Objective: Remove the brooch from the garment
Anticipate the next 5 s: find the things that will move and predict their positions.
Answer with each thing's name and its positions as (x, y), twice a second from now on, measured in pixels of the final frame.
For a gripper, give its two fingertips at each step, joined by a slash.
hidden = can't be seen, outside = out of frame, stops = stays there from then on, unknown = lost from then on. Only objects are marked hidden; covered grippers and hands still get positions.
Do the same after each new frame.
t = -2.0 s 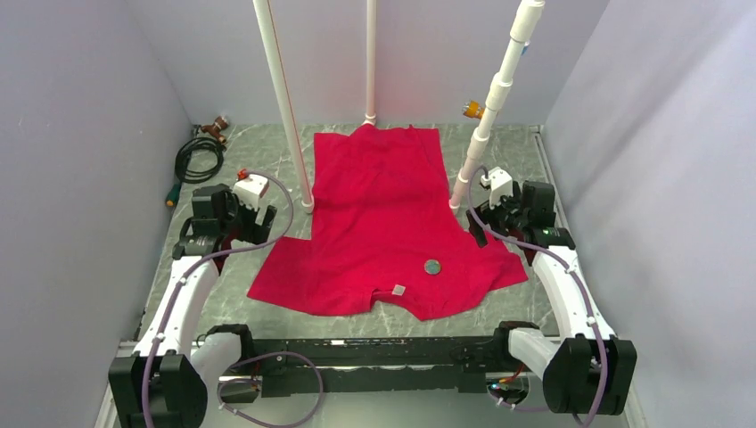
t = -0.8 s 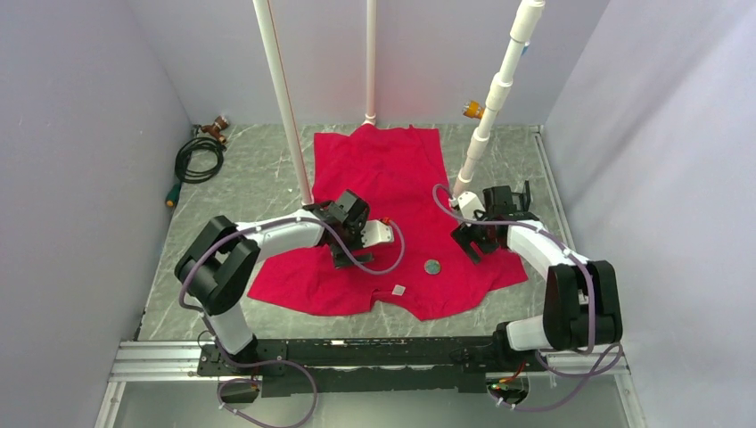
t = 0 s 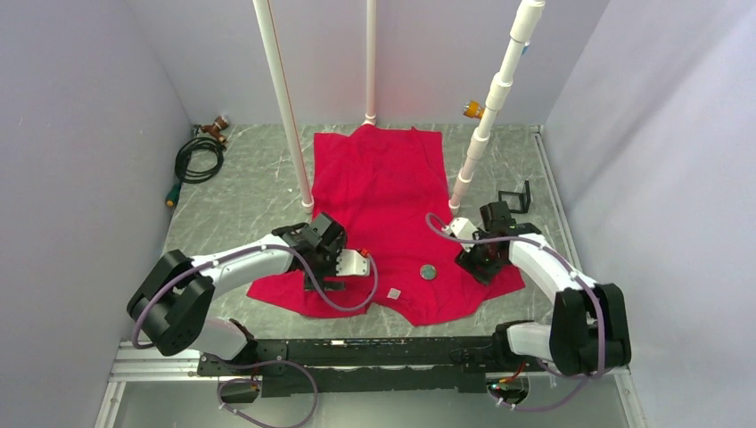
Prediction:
round brooch: (428, 272) (428, 272) hidden (428, 272) (429, 271) (430, 269) (430, 266) (430, 266) hidden hidden (431, 254)
robot's left gripper: (323, 253)/(321, 282) (393, 236)/(394, 261) (423, 257)/(423, 274) (429, 274)/(426, 290) (430, 272)/(427, 284) (430, 268)/(427, 278) (430, 259)/(429, 266) (427, 267)/(426, 269) (424, 265)/(424, 265) (430, 254)/(430, 254) (427, 257)/(427, 257)
robot's right gripper: (478, 279)/(489, 263) (454, 238)/(470, 226) (442, 245)/(448, 242) (435, 255)/(436, 255) (430, 259)/(430, 259) (428, 261)/(428, 261) (424, 262)/(424, 262) (424, 263)/(424, 263) (427, 257)/(428, 257) (460, 227)/(468, 221) (449, 256)/(454, 247)

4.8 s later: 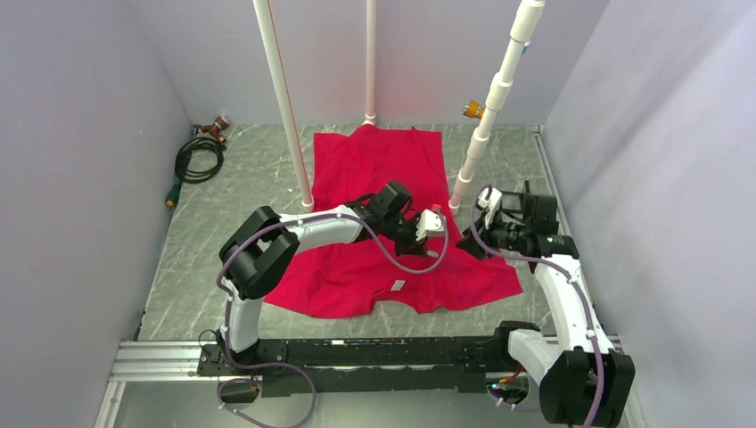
robot's right gripper: (456, 243)/(462, 233) (438, 261)/(441, 251) (436, 262)/(438, 254) (434, 258)/(434, 256) (433, 258)/(433, 258) (434, 257)/(434, 257) (434, 257)/(434, 257) (434, 257)/(434, 257) (433, 258)/(433, 258) (433, 259)/(434, 257) (435, 262)/(437, 251)

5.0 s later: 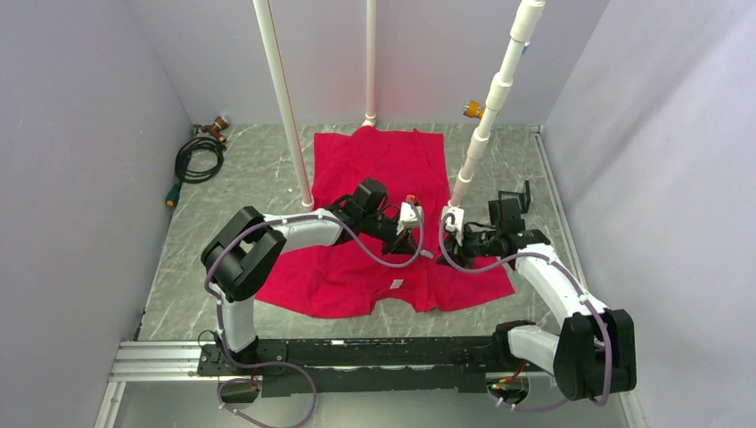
robot's left gripper: (419, 254)/(419, 254) (418, 256)/(418, 256) (418, 256)/(418, 256) (419, 256)/(419, 256) (421, 255)/(421, 255) (421, 257)/(421, 257) (421, 261)/(421, 261) (410, 252)/(410, 260) (402, 239)/(402, 250) (408, 241)/(407, 251) (414, 249)/(414, 251)
robot's right gripper: (436, 260)/(438, 249) (439, 240)/(448, 205) (441, 261)/(443, 240) (430, 249)/(432, 238) (427, 257)/(428, 246) (429, 255)/(429, 253) (429, 257)/(429, 257) (429, 260)/(429, 259) (424, 251)/(424, 251) stops

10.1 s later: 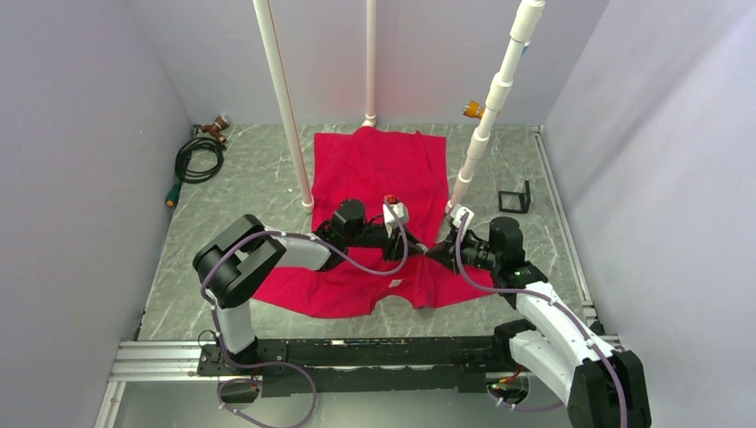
round brooch: (422, 247) (423, 247) (422, 246) (423, 245) (425, 245) (430, 246) (436, 239) (437, 228) (420, 230) (407, 246) (401, 256)
robot's left gripper: (421, 245)/(422, 250) (420, 245)/(421, 249) (414, 240)/(416, 249) (413, 242)/(415, 253) (414, 253)/(414, 256) (413, 256)/(413, 256) (412, 256)/(412, 256) (408, 243)/(409, 261) (386, 235)/(385, 255) (385, 245)/(385, 257) (392, 254)/(391, 261)
robot's right gripper: (426, 252)/(426, 252) (427, 251)/(427, 251) (428, 250)/(428, 250) (429, 248)/(429, 248) (430, 247)/(430, 247) (436, 247)/(436, 247) (442, 243)/(442, 243) (443, 231)/(443, 231) (427, 232)/(427, 232) (413, 249)/(413, 249) (407, 257)/(407, 257)

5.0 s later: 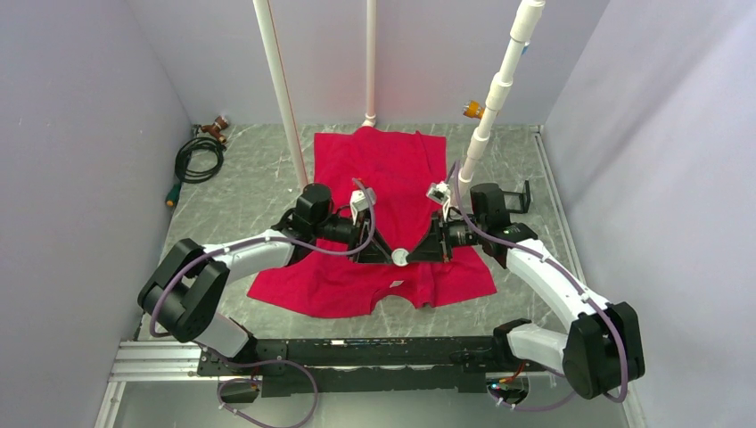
robot's left gripper: (392, 254)/(392, 261) (394, 260)/(394, 261) (395, 263)/(395, 264) (397, 257)/(397, 257) (395, 247)/(395, 247) stops
robot's right gripper: (407, 258)/(407, 258) (405, 264)/(405, 264) (405, 265)/(406, 265) (404, 267)/(407, 256) (403, 258)/(408, 249) (401, 252)/(407, 243) stops

